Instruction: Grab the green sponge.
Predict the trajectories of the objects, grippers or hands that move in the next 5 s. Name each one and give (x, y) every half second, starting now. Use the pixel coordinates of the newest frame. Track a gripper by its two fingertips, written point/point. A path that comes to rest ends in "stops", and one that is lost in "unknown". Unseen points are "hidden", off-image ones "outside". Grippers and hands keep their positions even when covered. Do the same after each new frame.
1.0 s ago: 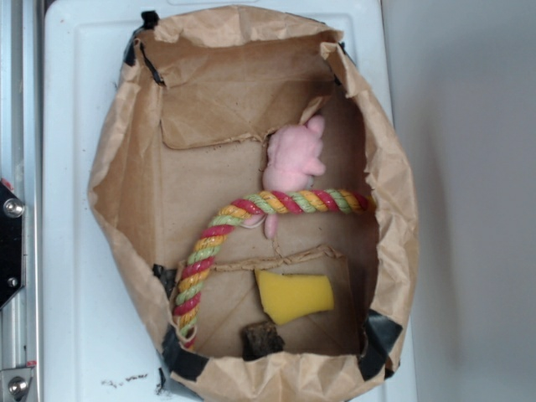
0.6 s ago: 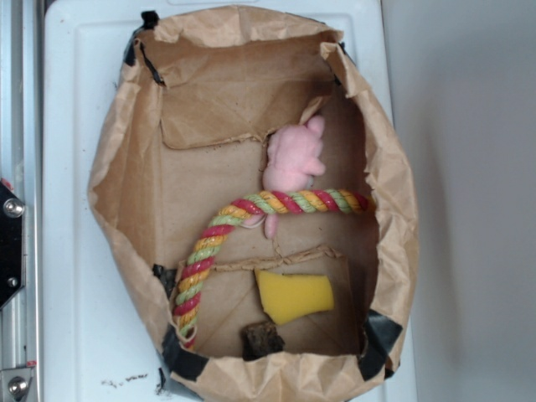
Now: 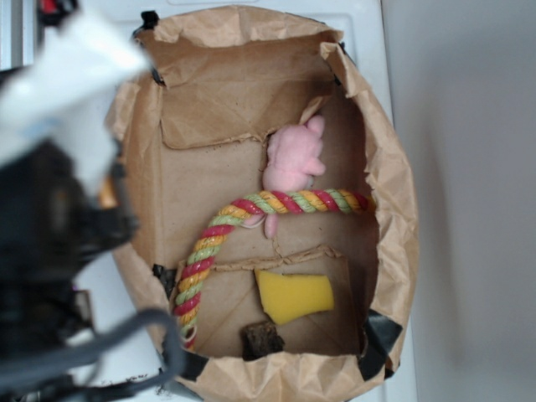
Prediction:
black robot gripper: (25, 205)/(109, 197) (175, 233)/(259, 232) (270, 264)/(352, 264) (270, 278)/(346, 274) (268, 286)/(343, 281) (266, 291)/(342, 285) (266, 291)/(342, 285) (253, 289)/(331, 283) (255, 286)/(333, 283) (281, 286)/(348, 284) (301, 290)/(353, 288)

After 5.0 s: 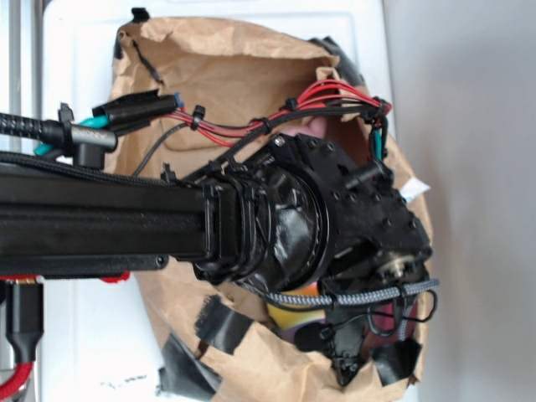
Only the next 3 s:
yellow sponge: (300, 301) (305, 300) hidden (224, 269) (223, 245) (223, 215) (223, 198)
dark brown rock: hidden hidden hidden (221, 342) (226, 340) (231, 339) (234, 338)
multicolored twisted rope: hidden hidden (244, 234) (229, 227) (221, 216) (215, 204) (211, 197)
black robot gripper: (301, 290)/(353, 288) (302, 292)/(345, 290) (276, 281)/(317, 280) (235, 267)/(273, 267) (228, 241)/(268, 240) (231, 212)/(272, 210) (233, 194)/(275, 193)

